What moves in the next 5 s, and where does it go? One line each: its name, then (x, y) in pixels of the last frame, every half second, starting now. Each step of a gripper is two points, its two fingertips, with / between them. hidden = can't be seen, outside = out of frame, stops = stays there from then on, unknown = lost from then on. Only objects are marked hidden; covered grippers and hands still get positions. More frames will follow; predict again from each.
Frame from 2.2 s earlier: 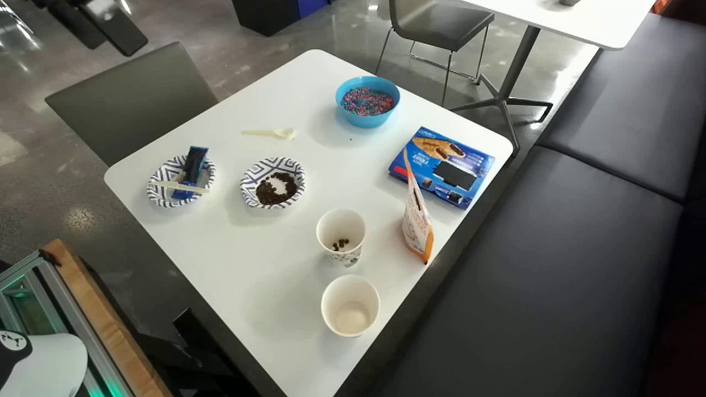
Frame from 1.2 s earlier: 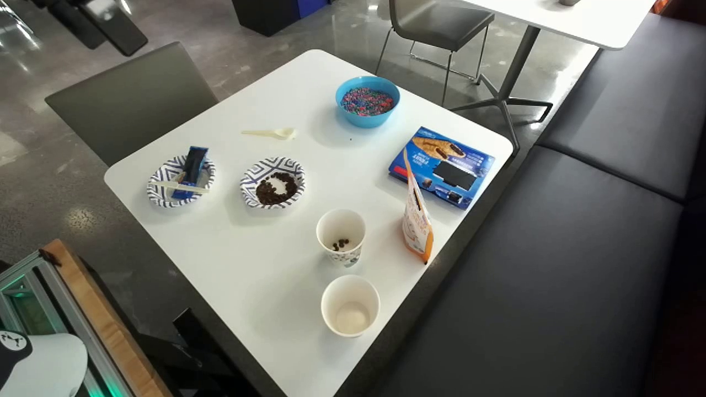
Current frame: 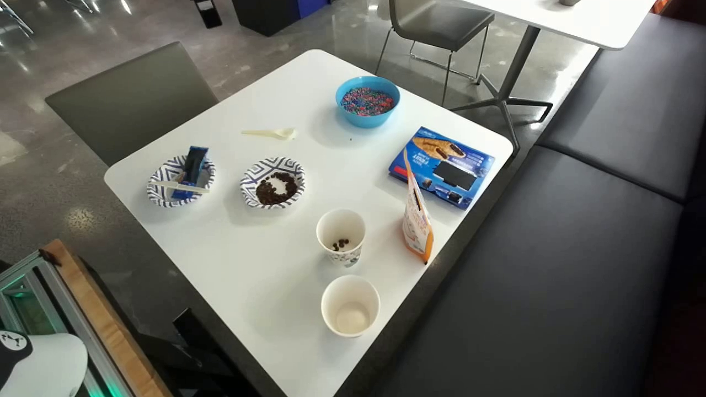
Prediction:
gripper: (217, 26)/(207, 0) (220, 53)/(228, 30) (233, 78)/(246, 58) (219, 78)/(233, 63) (215, 77)/(225, 67) (244, 93)/(248, 76) (247, 115)/(256, 99) (248, 116)/(257, 100) (245, 118)/(251, 102) (253, 124)/(257, 108) (260, 136)/(265, 121)

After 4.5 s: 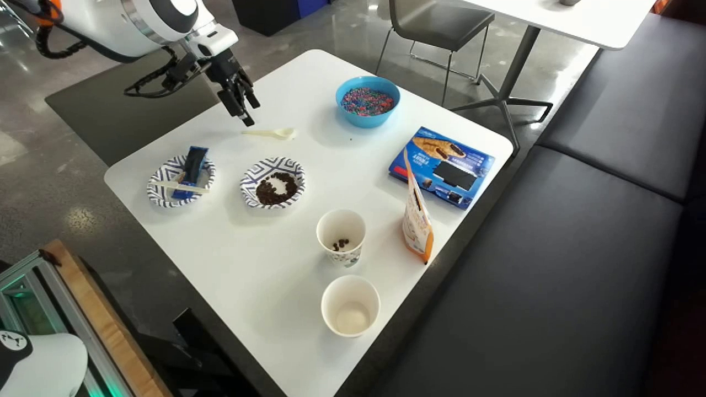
cream plastic spoon: (270, 133) (270, 133) (270, 133) (270, 133) (270, 133) (270, 133) (266, 124) (257, 98) (278, 72) (309, 63) (320, 63)
gripper: (252, 124)/(257, 107) (259, 136)/(264, 120) (270, 134)/(271, 129) (271, 134)/(273, 127) (270, 132)/(272, 121) (269, 134)/(271, 125) (268, 128)/(269, 125) (255, 99)/(256, 97) (287, 68)/(287, 66) (313, 65)/(313, 61) (323, 67)/(324, 63)

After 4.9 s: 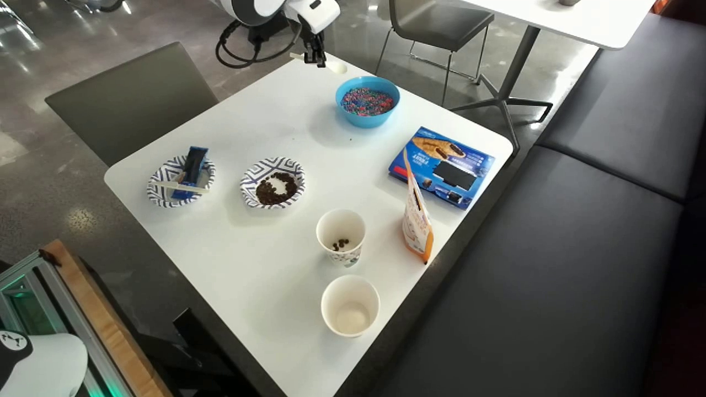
gripper: (322, 66)/(323, 62) (324, 70)/(324, 65) (327, 69)/(328, 64) (332, 64)/(333, 59) (332, 70)/(333, 65) (336, 78)/(337, 73) (339, 84)/(341, 79) (343, 89)/(345, 84) (345, 90)/(346, 85) (348, 92)/(349, 88) (353, 95)/(354, 90)

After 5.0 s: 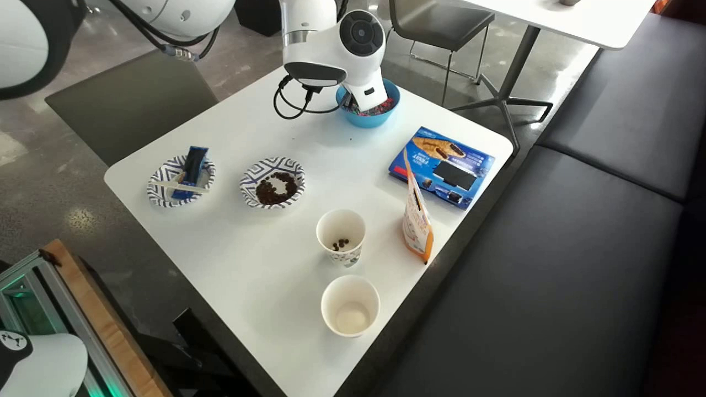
cream plastic spoon: hidden hidden (352, 92) (352, 92) (353, 92) (356, 94) (358, 97) (361, 99) stops
gripper: (353, 95)/(354, 90) (357, 98)/(358, 94) (356, 99)/(358, 95) (356, 98)/(357, 93) (358, 99)/(359, 94) (360, 102)/(360, 97) (363, 104)/(364, 99) stops

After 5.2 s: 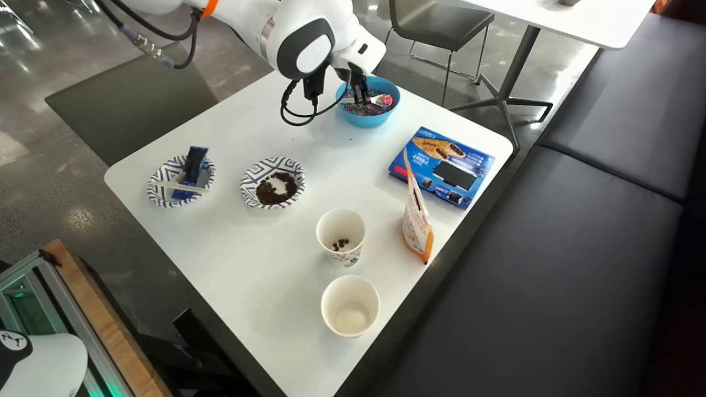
cream plastic spoon: (366, 100) (367, 99) (367, 98) (362, 93) (348, 79) (325, 78) (304, 96) (290, 118) (288, 132) (288, 138) (292, 153)
gripper: (368, 103)/(367, 99) (369, 103)/(368, 99) (367, 102)/(366, 98) (365, 95)/(363, 91) (350, 80)/(348, 77) (327, 77)/(327, 73) (299, 99)/(300, 95) (288, 120)/(291, 115) (286, 139)/(289, 134) (285, 138)/(288, 133) (290, 156)/(293, 150)

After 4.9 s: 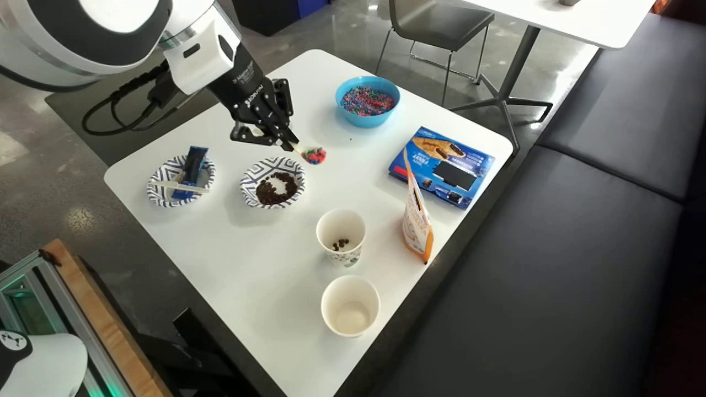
cream plastic spoon: (295, 146) (285, 174) (276, 203) (273, 225) (280, 235) (295, 257) (310, 265) (322, 265) (335, 265) stops
gripper: (291, 149)/(295, 143) (281, 183)/(286, 177) (272, 220)/(279, 214) (268, 224)/(276, 218) (277, 231)/(285, 225) (293, 255)/(302, 250) (308, 277)/(317, 272) (326, 274)/(335, 270) (332, 264)/(340, 260) (332, 260)/(340, 256) (334, 269)/(341, 266)

